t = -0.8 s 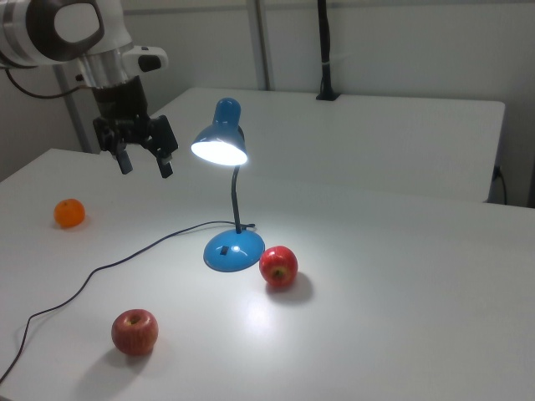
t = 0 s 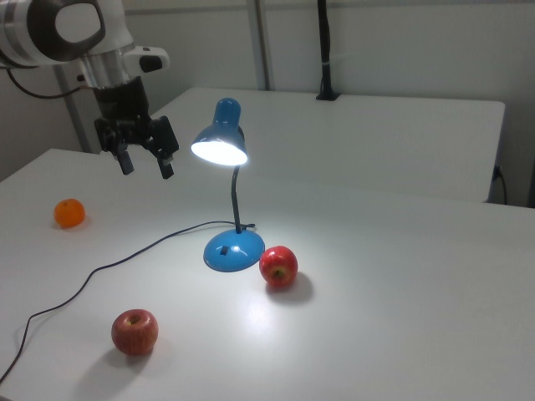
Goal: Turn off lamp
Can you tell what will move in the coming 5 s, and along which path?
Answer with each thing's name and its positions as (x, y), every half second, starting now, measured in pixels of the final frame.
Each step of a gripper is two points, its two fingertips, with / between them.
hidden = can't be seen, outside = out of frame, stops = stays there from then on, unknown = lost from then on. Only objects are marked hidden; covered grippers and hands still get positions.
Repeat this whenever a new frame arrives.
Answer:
robot gripper: (129, 173)/(167, 176) (138, 177)/(161, 179) (147, 181)/(154, 182) (160, 209)/(164, 209) (175, 240)/(178, 240) (194, 266)/(197, 267) (204, 261)/(208, 261) (215, 255)/(218, 255) (223, 250)/(226, 251) (223, 251)/(226, 252) (220, 260)/(222, 261)

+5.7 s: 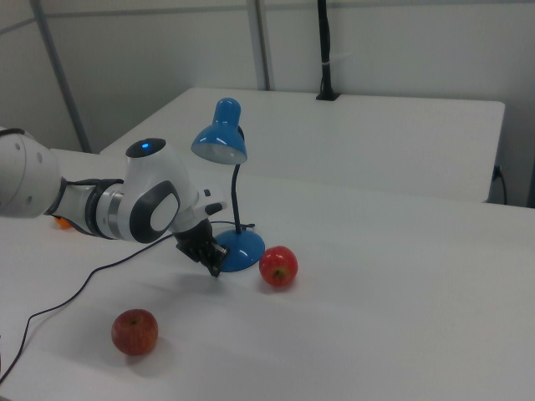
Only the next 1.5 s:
robot gripper: (213, 274)/(217, 276) (191, 240)/(196, 242) (169, 207)/(175, 208) (156, 188)/(164, 189)

